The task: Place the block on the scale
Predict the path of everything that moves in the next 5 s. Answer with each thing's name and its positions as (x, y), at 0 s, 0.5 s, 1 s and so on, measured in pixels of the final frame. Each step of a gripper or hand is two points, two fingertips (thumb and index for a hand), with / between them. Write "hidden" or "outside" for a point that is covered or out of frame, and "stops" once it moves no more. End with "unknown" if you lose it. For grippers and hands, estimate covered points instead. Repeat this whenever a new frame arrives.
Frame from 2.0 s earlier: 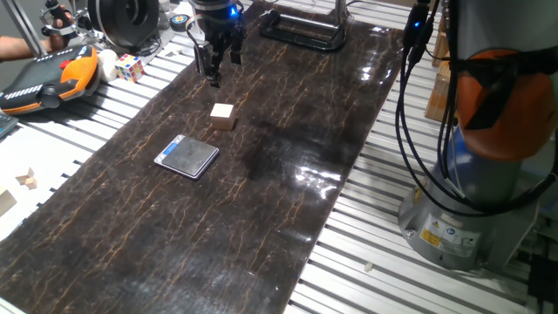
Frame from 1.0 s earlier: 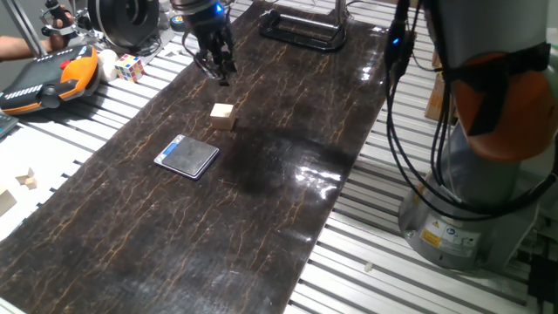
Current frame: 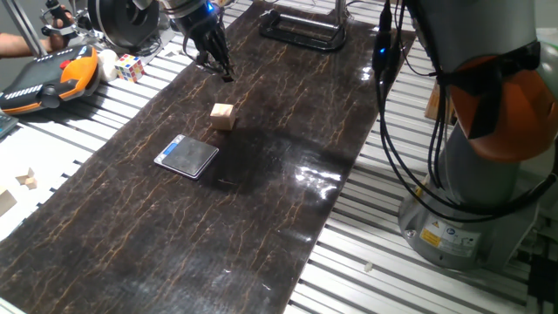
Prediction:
human hand: (58, 23)/(69, 15) (58, 23)/(69, 15) (58, 21)/(69, 13) (58, 20)/(69, 12) (52, 16)/(63, 9) (35, 9)/(44, 4) (33, 5)/(43, 1) (35, 7)/(44, 2) (38, 10)/(48, 4) (42, 12)/(52, 5) (46, 14)/(55, 6)
gripper: (230, 77)/(230, 77) (230, 77)/(230, 77) (231, 75)/(231, 75) (231, 75)/(231, 75) (230, 76)/(230, 76) (230, 75)/(230, 75) (227, 78)/(228, 76) (211, 94)/(218, 82) (210, 105)/(218, 91) (212, 110)/(221, 92) (215, 114)/(223, 96)

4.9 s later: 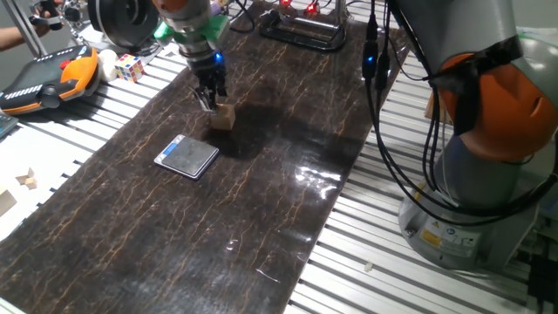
wooden block: (222, 117) (222, 117) (222, 117) (222, 117) (222, 117) (222, 117) (223, 116) (222, 115) (214, 118) (203, 125) (201, 127)
human hand: (45, 14)/(55, 6) (48, 16)/(58, 7) (44, 13)/(54, 5) (41, 12)/(51, 4) (33, 9)/(42, 2) (38, 6)/(47, 2) (40, 8)/(49, 2) (35, 6)/(44, 2) (31, 7)/(40, 2) stops
gripper: (214, 112)/(222, 94) (218, 115)/(226, 96) (216, 111)/(224, 93) (216, 113)/(224, 94) (216, 113)/(224, 94) (216, 117)/(224, 98) (220, 119)/(226, 102) (220, 116)/(226, 104) (208, 116)/(217, 104) (195, 126)/(207, 113) (193, 128)/(207, 116)

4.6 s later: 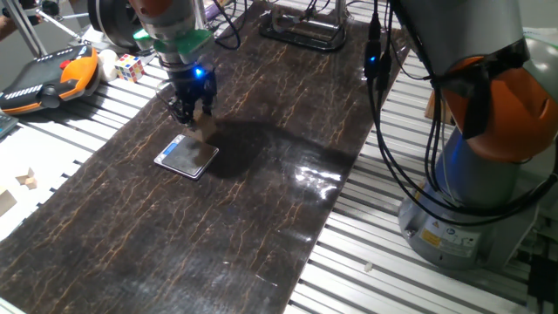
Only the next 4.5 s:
wooden block: (201, 126) (201, 127) (201, 127) (199, 130) (196, 134) (188, 147) stops
gripper: (195, 126)/(207, 113) (193, 128)/(207, 116) (193, 128)/(207, 116) (194, 129)/(207, 115) (190, 132)/(202, 119) (181, 145)/(194, 131) (180, 148)/(193, 134) (179, 147)/(193, 131) (181, 132)/(192, 120) (203, 110)/(203, 110)

